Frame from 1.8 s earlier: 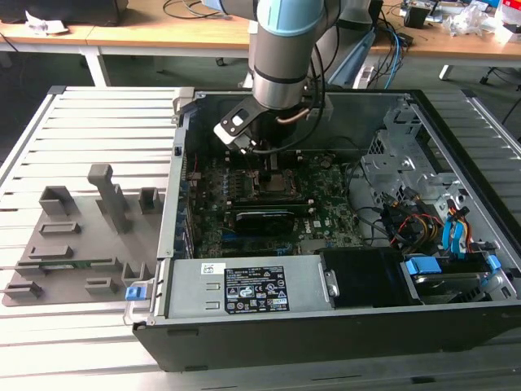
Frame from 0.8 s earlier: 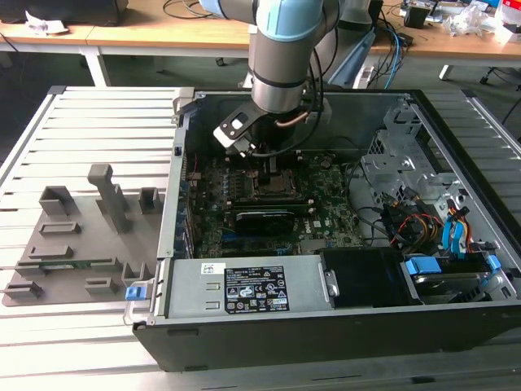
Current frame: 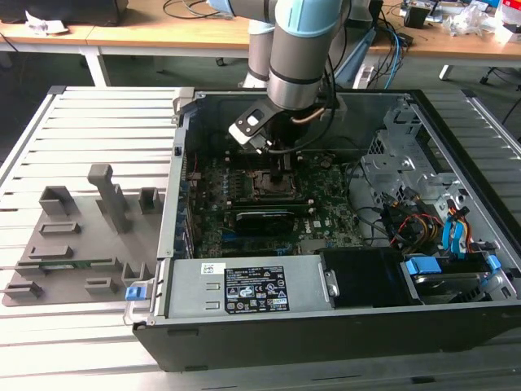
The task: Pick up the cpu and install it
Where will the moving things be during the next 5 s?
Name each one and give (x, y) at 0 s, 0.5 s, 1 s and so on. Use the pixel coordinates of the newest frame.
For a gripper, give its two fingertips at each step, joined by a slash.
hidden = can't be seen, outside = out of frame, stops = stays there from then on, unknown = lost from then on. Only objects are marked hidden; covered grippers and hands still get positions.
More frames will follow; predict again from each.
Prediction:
gripper: (275, 182)/(275, 182) (275, 180)/(275, 179) (276, 179)/(276, 179) (276, 178)/(276, 178) (276, 176)/(276, 176) (277, 173)/(277, 173) (277, 169)/(277, 169) (278, 164)/(278, 164) stops

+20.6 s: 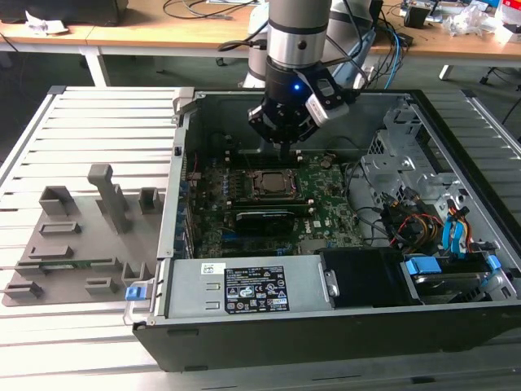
gripper: (283, 162)/(283, 162) (278, 162)/(277, 162) (271, 162)/(271, 162) (266, 163)/(266, 163) (261, 163)/(261, 163) (255, 163)/(255, 163) (246, 163)/(246, 163) (241, 163)/(240, 163) (236, 163)/(236, 163) (231, 162)/(231, 162) (230, 159)/(230, 159)

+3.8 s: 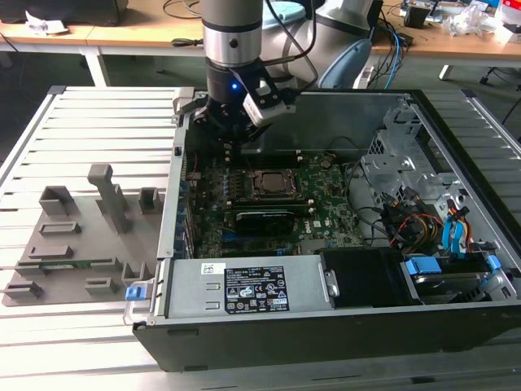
thin metal CPU socket lever: (247, 163) (247, 163) (247, 163) (247, 163) (247, 163) (249, 162) (252, 162) (261, 163) (269, 163) stops
gripper: (238, 163)/(238, 163) (233, 163)/(233, 163) (230, 161)/(230, 161) (230, 155)/(230, 155) (230, 154)/(230, 154) (234, 152)/(234, 152) (245, 151)/(245, 151) (252, 151)/(252, 151) (258, 151)/(258, 151) (265, 151)/(264, 151) (269, 152)/(269, 152)

